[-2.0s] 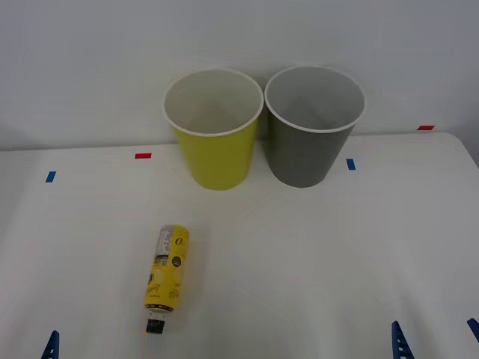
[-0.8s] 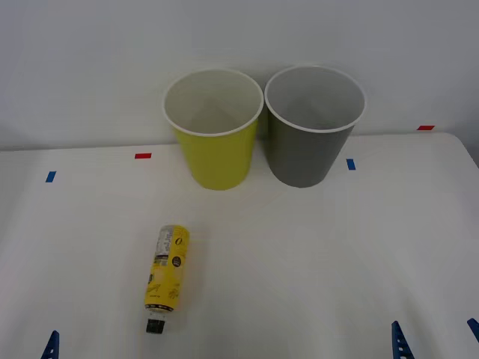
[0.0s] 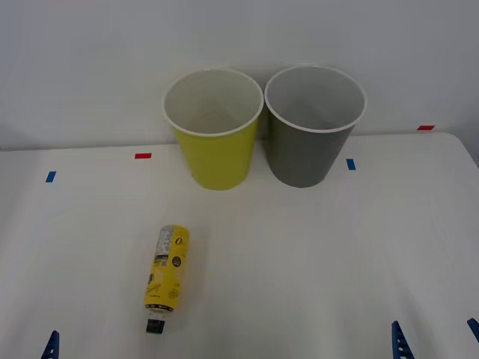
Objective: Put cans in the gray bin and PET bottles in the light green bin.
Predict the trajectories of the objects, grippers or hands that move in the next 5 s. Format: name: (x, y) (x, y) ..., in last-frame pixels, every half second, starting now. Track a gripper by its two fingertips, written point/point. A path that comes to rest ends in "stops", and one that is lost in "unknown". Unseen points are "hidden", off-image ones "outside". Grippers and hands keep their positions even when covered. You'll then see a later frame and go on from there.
robot's left gripper: (52, 335)/outside (52, 335)/outside (58, 338)/outside (72, 320)/(5, 319) (82, 295)/(22, 289) (100, 279)/(47, 266) (113, 277)/(64, 267) (123, 277)/(76, 268) (132, 283)/(85, 273) (124, 282)/(75, 271) (147, 281)/(99, 270)

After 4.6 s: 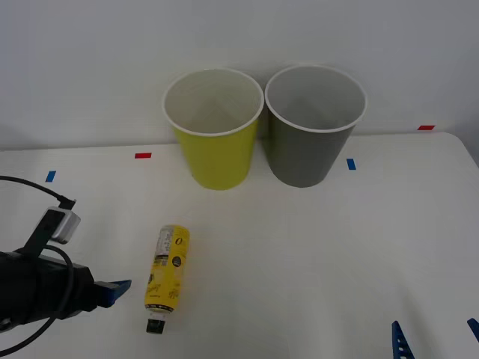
robot's left gripper: (125, 284)/(77, 272) (151, 280)/(103, 270) (170, 278)/(120, 269) (196, 265)/(146, 259) (194, 263)/(144, 258) (193, 264)/(144, 260) (195, 255)/(148, 250) (201, 250)/(155, 246) (199, 251)/(154, 247) (196, 253)/(152, 250) (199, 256)/(155, 252)

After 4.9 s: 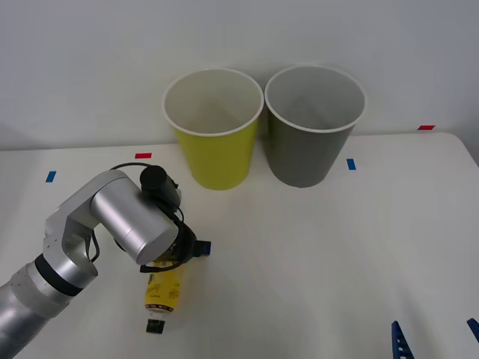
yellow-labeled PET bottle: (167, 274) (165, 276) (162, 277) (154, 272) (139, 254) (119, 223) (93, 182) (68, 141) (75, 89) (118, 39) (153, 33)
robot's left gripper: (199, 256)/(155, 252) (186, 256)/(167, 254) (179, 258)/(170, 256) (174, 251)/(166, 248) (163, 226)/(154, 222) (146, 198)/(136, 194) (123, 154)/(113, 150) (94, 111)/(82, 107) (100, 53)/(87, 48) outside outside

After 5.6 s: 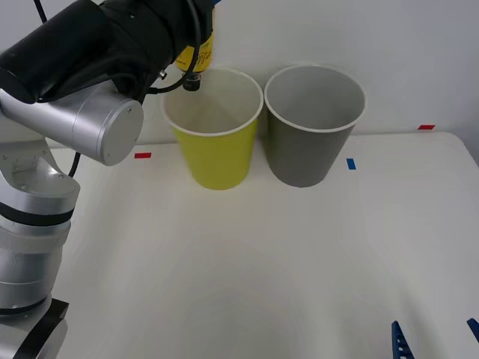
yellow-labeled PET bottle: (195, 25) (207, 26) (217, 29) (216, 42) (236, 120) (232, 133) (231, 135) stops
robot's left gripper: outside outside outside outside outside outside (154, 11)/outside (106, 65)/(34, 51) (78, 123)/(10, 113) (67, 152)/outside (57, 175)/outside

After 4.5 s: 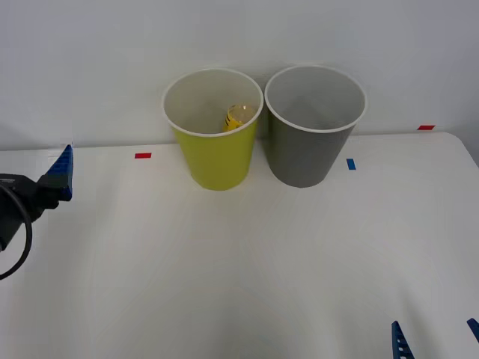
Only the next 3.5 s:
robot's left gripper: (67, 149)/outside (57, 175)/outside (45, 171)/outside (60, 228)/outside (56, 265)/outside (54, 303)/outside (53, 322)/outside (53, 329)/outside

